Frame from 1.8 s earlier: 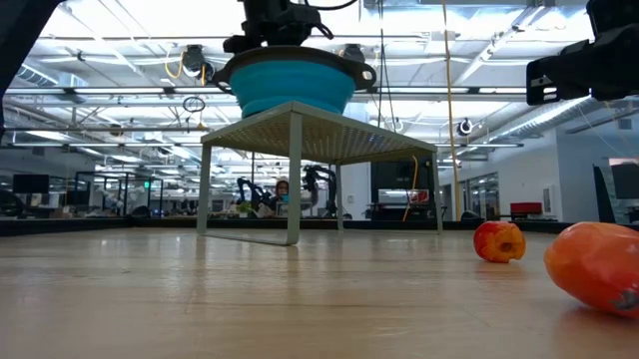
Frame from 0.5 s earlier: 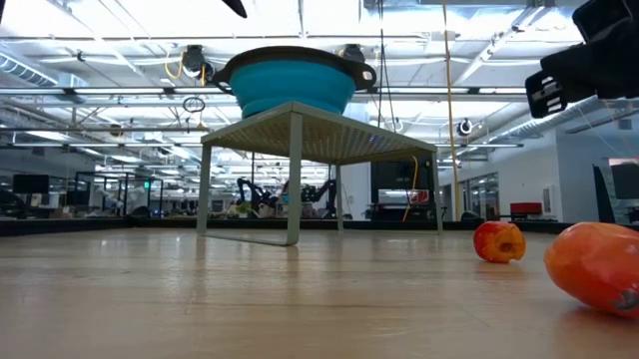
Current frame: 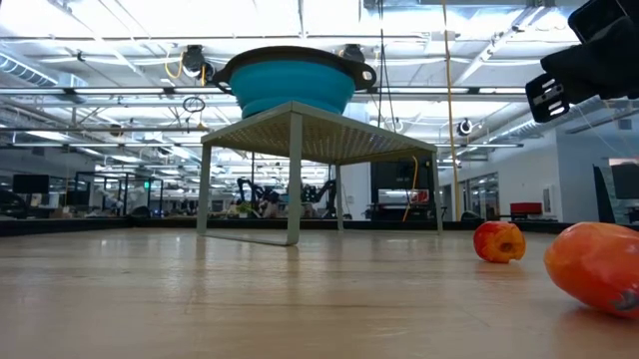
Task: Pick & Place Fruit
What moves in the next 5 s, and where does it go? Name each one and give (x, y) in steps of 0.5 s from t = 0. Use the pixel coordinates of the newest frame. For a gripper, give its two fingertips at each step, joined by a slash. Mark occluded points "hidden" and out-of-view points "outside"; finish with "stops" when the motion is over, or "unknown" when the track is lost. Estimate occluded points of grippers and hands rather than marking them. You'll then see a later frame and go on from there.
robot's right gripper: (545, 64)/(545, 64) (545, 64)/(545, 64) (545, 64)/(545, 64) (545, 59)/(545, 59) (555, 68)/(555, 68) outside outside outside outside stops

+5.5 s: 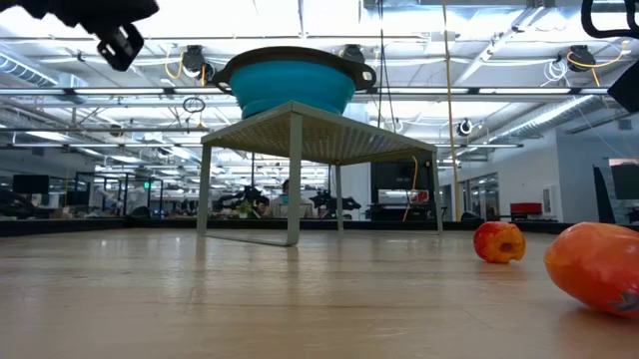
robot's left gripper: (155, 3)/(154, 2) (131, 19)/(130, 18) (130, 20)/(129, 19) (130, 21)/(128, 18) (130, 21)/(128, 18) (130, 21)/(128, 18) (130, 25)/(127, 22) (130, 25)/(128, 22) (135, 28)/(133, 25) stops

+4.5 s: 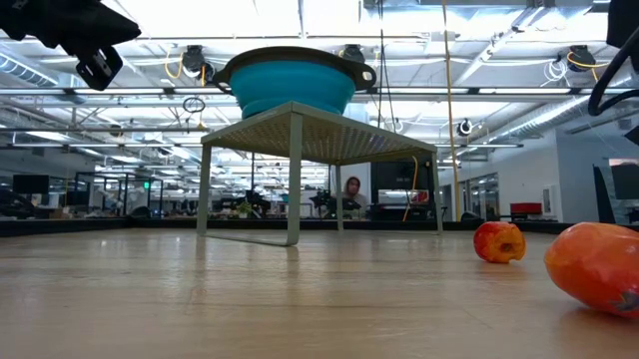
robot's right gripper: outside outside outside outside outside outside outside outside outside outside (609, 30)/(605, 63)

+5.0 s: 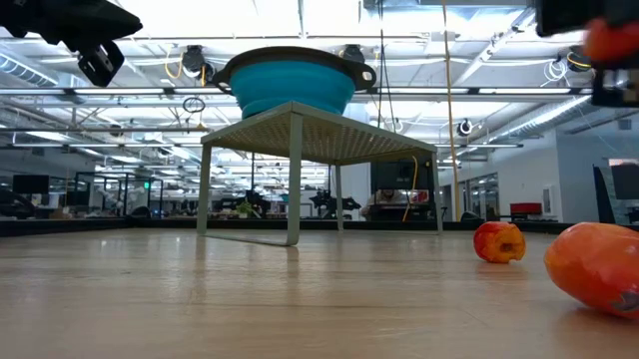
small red fruit: (612, 39) hidden hidden hidden (390, 1) (358, 16) hidden hidden hidden hidden hidden
robot's left gripper: (139, 23)/(137, 20) (139, 23)/(137, 20) (139, 24)/(137, 20) (139, 24)/(137, 21) (146, 30)/(145, 27) (149, 33)/(147, 31) (150, 35)/(148, 33) (151, 36)/(149, 34) stops
robot's right gripper: (609, 30)/(605, 63) outside outside outside outside (347, 14)/(349, 19) (317, 47)/(321, 51) (312, 58)/(316, 66) (315, 63)/(318, 71) (311, 71)/(315, 80) (311, 70)/(315, 80)

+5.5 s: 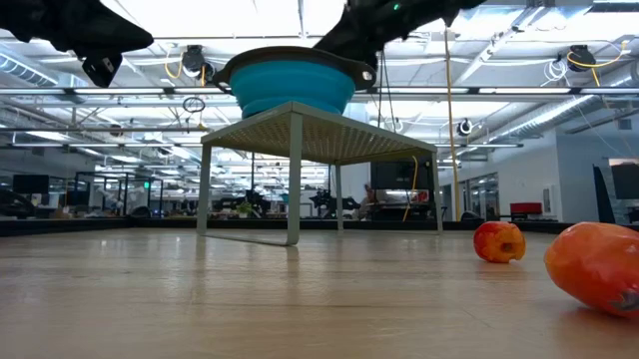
robot's left gripper: (152, 39)/(150, 37) (150, 44)/(149, 41) (149, 48)/(148, 46) (150, 48)/(148, 46) (150, 48)/(148, 46) (147, 57)/(146, 55) stops
robot's right gripper: (316, 45)/(319, 55) (339, 7)/(338, 8) outside outside (525, 9)/(525, 9) (614, 92)/(614, 92) outside outside outside outside outside

